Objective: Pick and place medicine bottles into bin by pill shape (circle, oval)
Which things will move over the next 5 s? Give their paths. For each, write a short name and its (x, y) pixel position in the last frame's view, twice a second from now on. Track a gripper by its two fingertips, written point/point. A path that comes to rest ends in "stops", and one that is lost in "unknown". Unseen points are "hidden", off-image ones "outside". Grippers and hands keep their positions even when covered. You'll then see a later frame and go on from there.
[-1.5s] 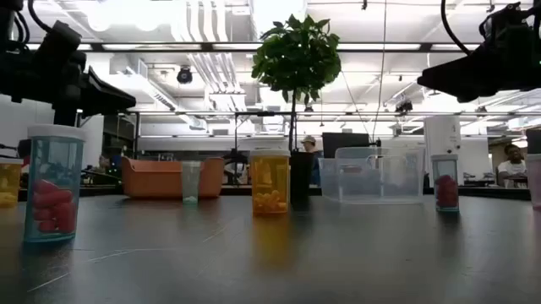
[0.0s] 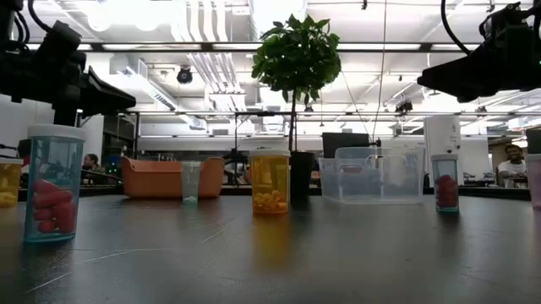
left gripper: (135, 103)/(135, 100) (135, 103)/(135, 100) (135, 103)/(135, 100) (135, 103)/(135, 100) (137, 91)/(137, 88) (134, 48)/(134, 43) (135, 39)/(135, 34) stops
right gripper: (418, 82)/(418, 79) (418, 82)/(418, 79) (418, 82)/(418, 79) (418, 86)/(421, 67) (418, 90)/(421, 64) (418, 92)/(417, 72) (419, 82)/(419, 61) (415, 56)/(418, 31) (407, 37)/(407, 12) (397, 53)/(390, 27) (499, 89)/(480, 81)

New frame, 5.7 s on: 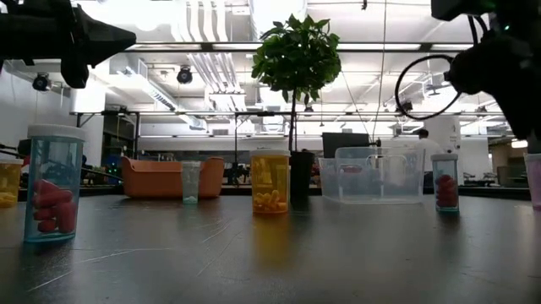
pink pill bottle: (538, 182) (538, 182) (538, 182) (538, 182) (479, 125) (419, 86) (367, 121) (363, 150) (365, 163) (367, 170) (370, 176)
left gripper: (136, 41)/(136, 35) (136, 41)/(136, 35) (136, 41)/(136, 35) (136, 41)/(136, 35) (136, 41)/(136, 35) (136, 41)/(136, 35) (136, 41)/(136, 35) (136, 41)/(136, 35) (136, 39)/(136, 34) (133, 29)/(133, 24) (131, 20)/(130, 14)
right gripper: (522, 139)/(539, 139) (525, 162)/(539, 158) (526, 163)/(539, 160) (527, 165)/(539, 161) (472, 109)/(486, 105) (414, 73)/(428, 69) (362, 110)/(371, 107) (358, 140)/(366, 136) (360, 150)/(367, 147) (363, 136)/(368, 133) (366, 123)/(370, 119)

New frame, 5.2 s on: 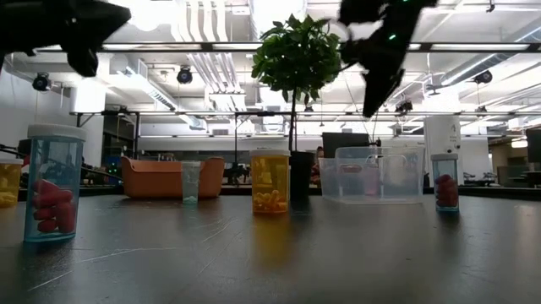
blue bottle with red oval pills: (54, 183) (54, 183) (54, 183) (54, 183) (54, 183) (54, 183) (54, 183) (54, 183) (54, 183) (76, 145) (156, 100)
left gripper: (130, 16)/(129, 10) outside outside (167, 63)/(167, 57) outside outside outside (31, 101)/(92, 112) (32, 156)/(89, 152) (65, 120)/(98, 117) (154, 86)/(166, 83)
right gripper: (367, 117)/(370, 113) (380, 73)/(379, 67) (400, 55)/(401, 50) (425, 6)/(425, 2) stops

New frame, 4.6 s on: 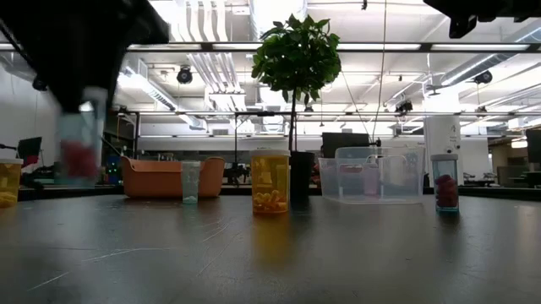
blue bottle with red oval pills: (80, 137) (175, 91) (182, 124) (166, 149) (156, 162) (153, 169) (153, 171) (154, 172) (154, 176) stops
left gripper: (72, 113)/(100, 110) (174, 79)/(182, 76) (179, 116)/(187, 115) (161, 142)/(172, 142) (150, 154)/(162, 156) (145, 159)/(160, 164) (146, 160)/(161, 165) (146, 161)/(161, 166) (146, 164)/(161, 169) (149, 161)/(164, 165) (171, 135)/(185, 134)

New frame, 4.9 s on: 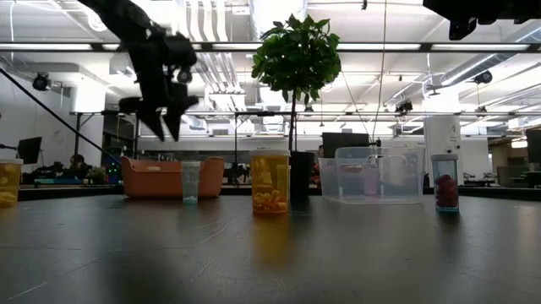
left gripper: (162, 141)/(177, 141) (205, 111)/(216, 104) (224, 93)/(231, 76) (243, 35)/(247, 25) (224, 18)/(226, 11) (199, 26)/(201, 20) (183, 36)/(185, 30) (171, 42)/(172, 37) (164, 44)/(166, 39) stops
right gripper: (423, 6)/(423, 3) (423, 6)/(423, 3) (423, 6)/(423, 3) outside (342, 30)/(343, 26) (322, 47)/(323, 42) (285, 75)/(285, 70) (248, 105)/(244, 100) (220, 127)/(216, 122) (205, 141)/(200, 137) (203, 143)/(193, 140)

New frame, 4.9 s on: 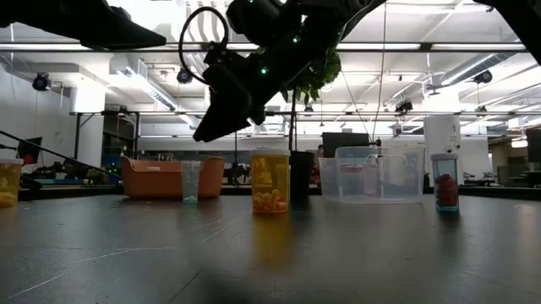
pale green bottle with white round pills: (190, 182) (189, 182) (187, 182) (186, 182) (185, 182) (185, 182) (185, 181) (189, 170) (217, 142) (303, 124) (349, 148)
right gripper: (205, 142)/(194, 139) (195, 147)/(191, 145) (185, 153)/(189, 151) (177, 159)/(187, 157) (176, 170)/(185, 167) (175, 173)/(182, 170) (176, 170)/(181, 168) (179, 157)/(184, 155) (208, 132)/(213, 129) (292, 116)/(298, 113) (341, 138)/(350, 136)

